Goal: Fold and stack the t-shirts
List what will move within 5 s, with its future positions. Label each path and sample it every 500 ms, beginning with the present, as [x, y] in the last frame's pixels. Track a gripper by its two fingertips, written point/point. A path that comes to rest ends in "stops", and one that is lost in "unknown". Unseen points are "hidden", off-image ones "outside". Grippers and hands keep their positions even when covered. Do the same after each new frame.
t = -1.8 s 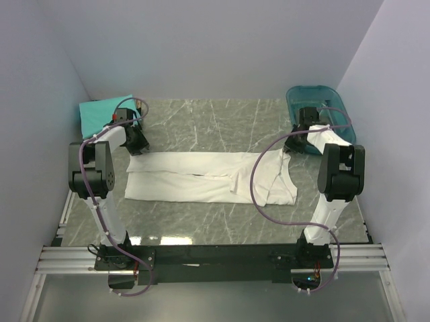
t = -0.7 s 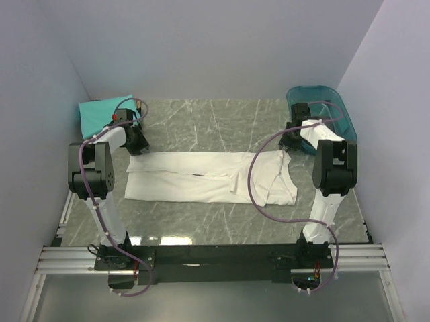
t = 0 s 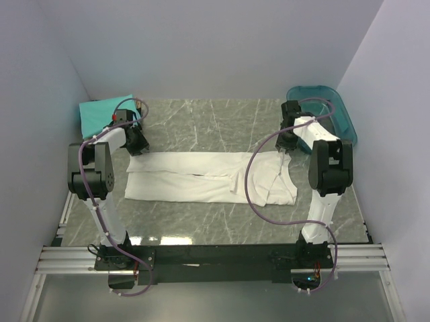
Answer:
white t-shirt: [212, 177] [212, 177] [212, 177] [211, 177] [211, 177] [210, 177] [211, 173] [212, 168] [212, 168] [210, 176] [210, 180]
robot's left gripper: [141, 153]/[147, 149] [141, 153]/[147, 149] [139, 155]/[145, 151] [138, 155]/[145, 150] [132, 157]/[143, 150] [143, 164]/[155, 159] [146, 171]/[157, 166] [146, 172]/[158, 166] [160, 181]/[171, 175] [157, 199]/[170, 192] [159, 211]/[172, 204]
robot's right gripper: [279, 151]/[285, 153] [277, 152]/[283, 154] [282, 153]/[282, 153] [283, 153]/[283, 153] [278, 141]/[286, 145] [259, 150]/[267, 153] [254, 159]/[263, 162] [252, 140]/[260, 143] [249, 131]/[257, 134] [253, 125]/[261, 129] [253, 157]/[263, 159]

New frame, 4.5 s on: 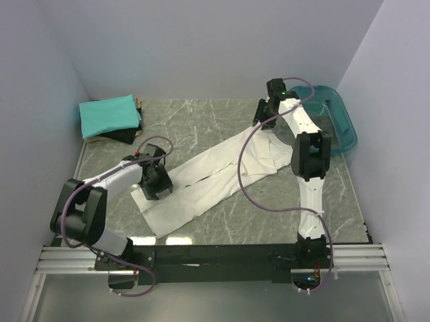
white t-shirt: [210, 176] [210, 180] [210, 180] [209, 180] [212, 180] [219, 181] stops
robot's left gripper: [158, 198]/[171, 191] [159, 211]/[172, 204] [164, 214]/[177, 207] [171, 217]/[184, 211] [186, 222]/[199, 217] [211, 227]/[225, 224] [218, 231]/[233, 231] [201, 215]/[218, 210] [181, 221]/[198, 214] [177, 234]/[193, 228] [172, 242]/[188, 236]
robot's right gripper: [252, 126]/[261, 129] [253, 155]/[262, 157] [255, 164]/[264, 166] [251, 154]/[259, 156] [240, 145]/[248, 146] [235, 141]/[243, 143] [232, 140]/[241, 141] [234, 139]/[244, 141] [246, 197]/[257, 198] [238, 239]/[250, 240] [241, 250]/[252, 252]

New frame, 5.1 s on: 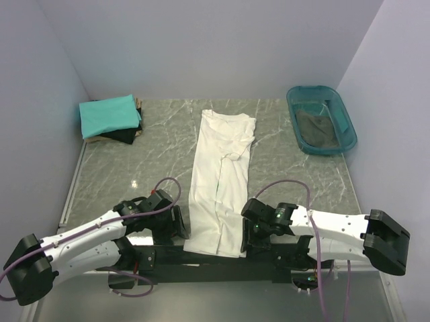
white t-shirt: [220, 184] [220, 184] [220, 185] [220, 185] [220, 186] [221, 182] [222, 172] [223, 164] [223, 158] stops
robot's left gripper: [172, 242]/[187, 236] [175, 246]/[189, 241] [180, 251]/[189, 248] [186, 253]/[187, 252] [185, 251]/[185, 251] [186, 238]/[186, 238] [185, 212]/[185, 212] [193, 179]/[193, 179] [196, 158]/[196, 158] [193, 156]/[200, 153] [186, 160]/[198, 155]
robot's right gripper: [241, 252]/[252, 253] [237, 258]/[243, 258] [240, 259]/[243, 260] [241, 260]/[243, 260] [243, 262]/[243, 262] [243, 252]/[243, 252] [245, 222]/[245, 222] [247, 186]/[247, 186] [247, 165]/[247, 165] [245, 158]/[253, 160] [243, 160]/[254, 163]

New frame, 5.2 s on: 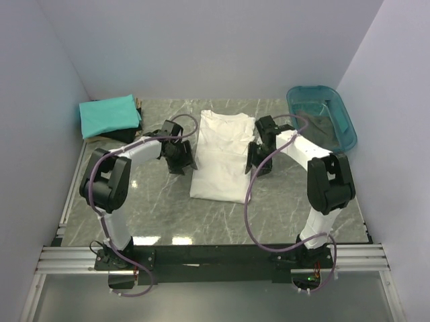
white t-shirt: [223, 158] [223, 158] [223, 158] [223, 158] [223, 158] [223, 158] [223, 159] [221, 168] [220, 177] [220, 178] [221, 171]
robot's left gripper: [184, 173]/[197, 168] [186, 189]/[198, 185] [184, 195]/[196, 190] [185, 194]/[196, 191] [190, 195]/[195, 194] [194, 195]/[194, 195] [192, 192]/[192, 192] [192, 200]/[192, 200] [189, 210]/[189, 210] [187, 209]/[187, 209] [192, 190]/[192, 190]
robot's right gripper: [245, 173]/[256, 176] [245, 196]/[256, 199] [243, 200]/[252, 203] [244, 203]/[247, 204] [244, 203]/[245, 204] [245, 203]/[245, 203] [247, 201]/[247, 201] [248, 205]/[248, 205] [249, 221]/[249, 221] [251, 215]/[251, 215] [253, 189]/[253, 189]

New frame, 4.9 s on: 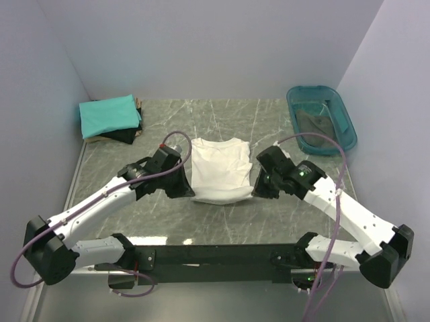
white t-shirt: [221, 172] [222, 168] [224, 165] [223, 162] stops
robot's left gripper: [192, 193]/[192, 193] [195, 171]/[195, 171] [196, 154]/[196, 154] [196, 146]/[196, 146] [195, 145]/[195, 144] [177, 144]/[190, 137] [183, 162]/[194, 154] [185, 161]/[196, 154] [188, 156]/[199, 148] [193, 150]/[201, 145] [199, 148]/[199, 148]
robot's right gripper: [253, 194]/[253, 194] [254, 166]/[254, 166] [253, 149]/[253, 149] [250, 139]/[250, 139] [248, 139]/[248, 139] [239, 128]/[255, 131] [228, 154]/[243, 156] [226, 163]/[240, 166] stops

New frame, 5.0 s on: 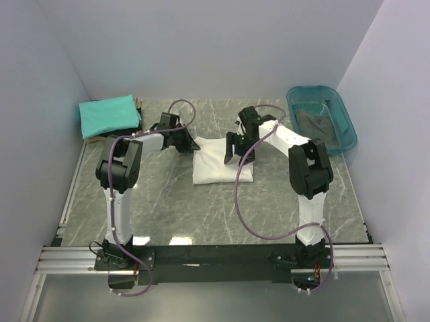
white t-shirt: [222, 160] [210, 156] [186, 145] [164, 132] [146, 120] [134, 108] [128, 100] [122, 94] [117, 91] stops
robot's left gripper: [199, 148]/[199, 148] [185, 144]/[185, 144] [165, 126]/[165, 126] [144, 107]/[144, 107] [134, 95]/[134, 95] [119, 85]/[119, 85] [111, 80]/[111, 80] [102, 74]/[102, 74] [97, 68]/[97, 68] [99, 69]/[99, 69] [98, 73]/[99, 73]
robot's right gripper: [225, 163]/[239, 165] [226, 158]/[240, 160] [231, 142]/[245, 145] [236, 133]/[250, 136] [238, 124]/[252, 128] [241, 123]/[255, 128] [241, 124]/[255, 129] [241, 125]/[255, 130] [240, 128]/[254, 133] [239, 131]/[253, 136] [239, 134]/[252, 139]

